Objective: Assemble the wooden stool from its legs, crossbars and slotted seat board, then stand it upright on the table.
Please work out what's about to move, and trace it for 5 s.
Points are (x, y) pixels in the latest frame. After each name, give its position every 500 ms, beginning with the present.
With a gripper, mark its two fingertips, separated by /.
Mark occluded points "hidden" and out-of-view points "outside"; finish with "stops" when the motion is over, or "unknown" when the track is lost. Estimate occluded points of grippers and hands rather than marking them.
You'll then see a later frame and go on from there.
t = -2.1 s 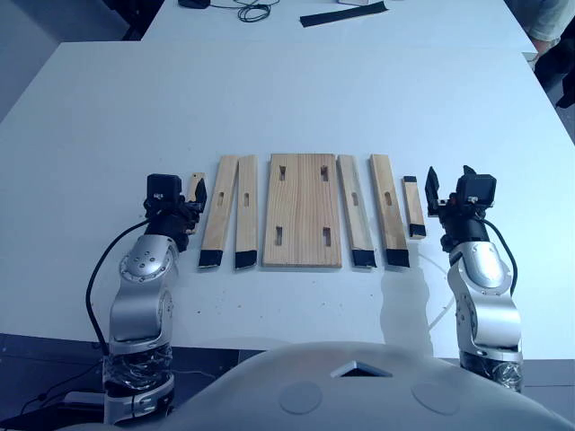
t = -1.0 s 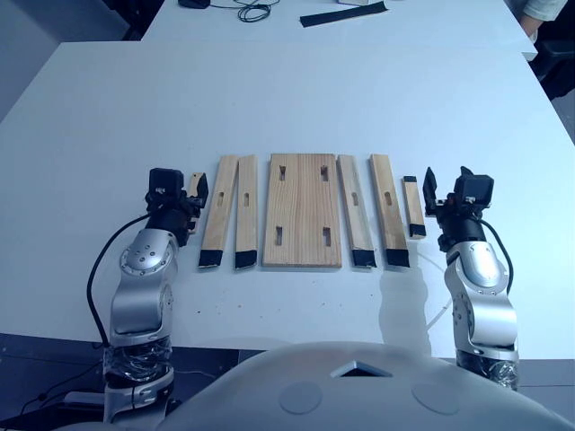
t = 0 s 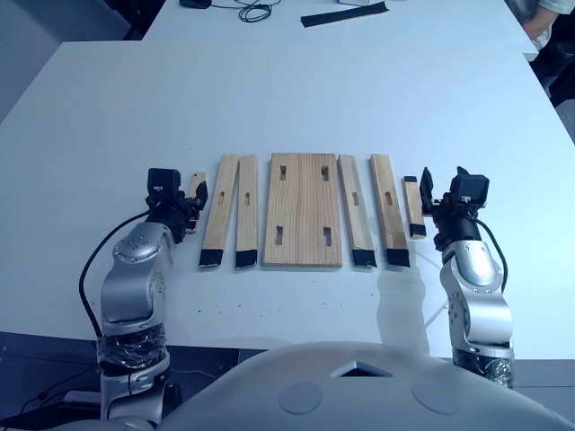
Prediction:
short wooden crossbar with small hole: (194, 203) (193, 203) (193, 203) (229, 186) (290, 157) (352, 129) (361, 138) (357, 158) (356, 180) (355, 189) (355, 185)
left gripper: (167, 181)/(205, 181) (170, 189)/(203, 192) (174, 197)/(202, 204) (210, 187)/(232, 199) (267, 166)/(283, 183) (325, 144)/(334, 166) (341, 154)/(350, 176) (344, 171)/(352, 194) (342, 189)/(348, 212) (340, 196)/(347, 219) (339, 191)/(346, 213)
right gripper: (425, 166)/(458, 166) (423, 174)/(456, 174) (420, 182)/(453, 182) (415, 168)/(443, 162) (407, 140)/(428, 124) (399, 112)/(413, 87) (384, 130)/(390, 98) (364, 168)/(362, 133) (346, 203)/(335, 170) (341, 196)/(332, 169) (339, 185)/(335, 166)

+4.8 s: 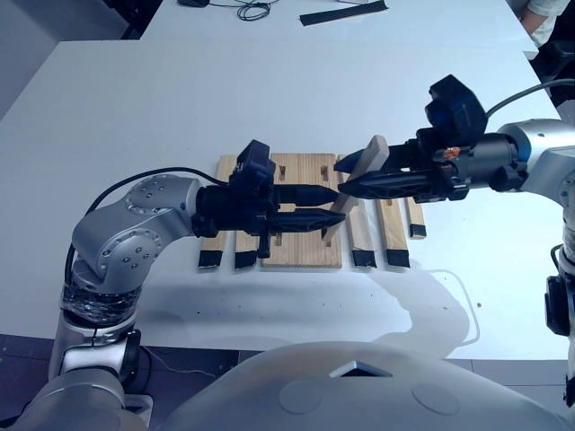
short wooden crossbar with small hole: (355, 187) (355, 181) (393, 160) (410, 170) (405, 185) (406, 192) (407, 200) (406, 207) (410, 205) stops
slotted wooden leg with black tip: (389, 209) (389, 209) (389, 209) (389, 209) (389, 211) (392, 218) (395, 225) (396, 231) stops
left gripper: (340, 195)/(347, 217) (339, 185)/(344, 207) (300, 174)/(311, 196) (298, 173)/(311, 195) (300, 173)/(314, 196) (301, 176)/(315, 199) (302, 178)/(315, 201) (303, 175)/(315, 198) (301, 171)/(313, 194) (300, 168)/(312, 190) (298, 164)/(311, 187)
right gripper: (338, 187)/(333, 167) (341, 183)/(338, 163) (379, 165)/(380, 145) (397, 176)/(399, 159) (393, 190)/(394, 173) (394, 198)/(394, 181) (393, 209)/(393, 191) (388, 227)/(392, 202) (389, 209)/(395, 177) (374, 184)/(379, 152) (358, 159)/(364, 127)

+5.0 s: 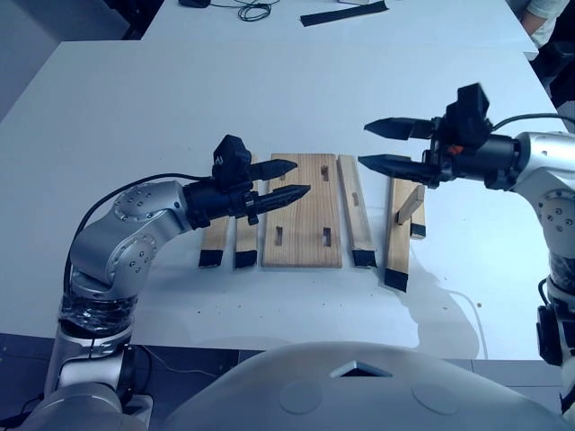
short wooden crossbar with small hole: (411, 205) (411, 204) (412, 204) (409, 200) (404, 194) (399, 187) stops
slotted wooden leg with black tip: (398, 229) (399, 229) (399, 229) (398, 225) (395, 219) (391, 212) stops
left gripper: (298, 164)/(311, 187) (296, 167)/(309, 188) (293, 169)/(307, 190) (291, 171)/(305, 191) (288, 172)/(303, 193) (286, 174)/(301, 195) (272, 180)/(288, 199) (273, 177)/(289, 197) (274, 178)/(290, 198) (277, 177)/(294, 197) (281, 176)/(298, 196)
right gripper: (358, 159)/(364, 127) (396, 147)/(397, 113) (435, 134)/(430, 98) (440, 159)/(436, 124) (423, 209)/(424, 178) (406, 259)/(412, 232) (409, 252)/(435, 230) (395, 234)/(429, 224) (398, 255)/(429, 243) (390, 246)/(422, 236) (382, 236)/(414, 229)

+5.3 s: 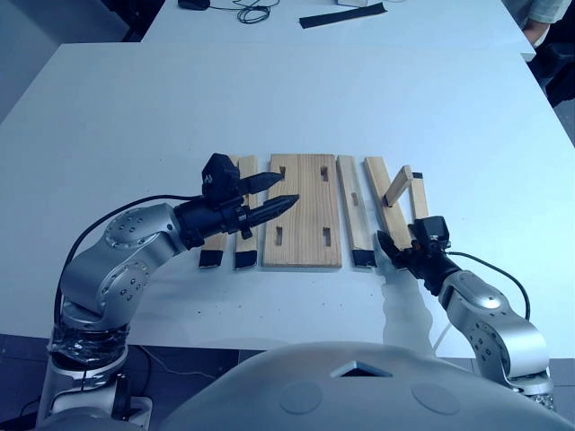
short wooden crossbar with small hole: (398, 186) (407, 184) (417, 144) (438, 84) (453, 36) (445, 54) (440, 64) (405, 60) (358, 83) (314, 164) (307, 205)
slotted wooden leg with black tip: (391, 211) (391, 207) (394, 167) (380, 112) (354, 71) (313, 89) (307, 103) (290, 95) (263, 102) (236, 159) (236, 198)
left gripper: (283, 176)/(300, 196) (283, 176)/(300, 195) (239, 129)/(258, 139) (275, 107)/(294, 125) (325, 98)/(343, 126) (337, 103)/(358, 132) (346, 98)/(357, 126) (323, 87)/(335, 112) (293, 95)/(304, 119) (266, 154)/(273, 182) (265, 190)/(267, 219)
right gripper: (377, 231)/(409, 224) (387, 228)/(411, 224) (391, 194)/(416, 189) (394, 166)/(416, 150) (391, 152)/(411, 122) (378, 175)/(394, 141) (374, 190)/(386, 156) (378, 206)/(386, 174) (389, 220)/(394, 190) (402, 225)/(411, 197) (400, 229)/(411, 201)

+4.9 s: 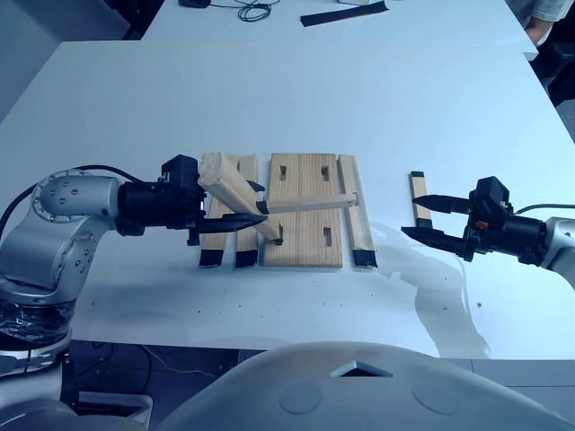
short wooden crossbar with small hole: (307, 204) (305, 211) (307, 214) (310, 217) stops
slotted wooden leg with black tip: (237, 197) (234, 203) (239, 206) (245, 209) (251, 215) (252, 215) (249, 221) stops
slotted wooden leg with black tip: (219, 211) (219, 211) (219, 211) (219, 211) (219, 211) (219, 211) (219, 211) (219, 211) (219, 211) (213, 208) (201, 202)
left gripper: (265, 189)/(268, 217) (263, 195)/(263, 224) (267, 198)/(268, 227) (271, 201)/(273, 230) (274, 207)/(276, 235) (270, 212)/(272, 240) (254, 221)/(255, 251) (224, 196)/(231, 225) (201, 223)/(221, 235) (199, 224)/(218, 235) (183, 218)/(202, 227)
right gripper: (401, 229)/(411, 200) (399, 231)/(411, 202) (396, 230)/(407, 201) (393, 229)/(403, 200) (390, 229)/(400, 199) (388, 230)/(398, 201) (388, 228)/(398, 199) (386, 220)/(400, 192) (386, 215)/(405, 190) (384, 218)/(404, 194) (382, 218)/(402, 194)

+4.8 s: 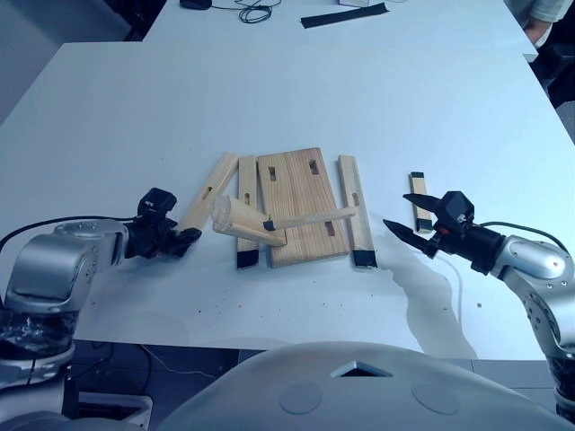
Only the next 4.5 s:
slotted wooden leg with black tip: (203, 204) (199, 200) (216, 100) (271, 30) (315, 22) (334, 41) (353, 60) (367, 69) (376, 66) (382, 51)
left gripper: (182, 223)/(202, 233) (183, 211)/(201, 218) (197, 126)/(217, 133) (251, 45)/(274, 62) (289, 31)/(313, 55) (300, 59)/(321, 84) (310, 87)/(328, 114) (317, 102)/(333, 131) (318, 101)/(333, 130) (309, 81)/(323, 107)
right gripper: (383, 220)/(402, 196) (381, 215)/(401, 190) (391, 191)/(412, 168) (404, 101)/(419, 74) (400, 50)/(406, 18) (383, 54)/(383, 20) (365, 58)/(360, 23) (357, 64)/(349, 30) (358, 67)/(354, 38) (359, 56)/(366, 29)

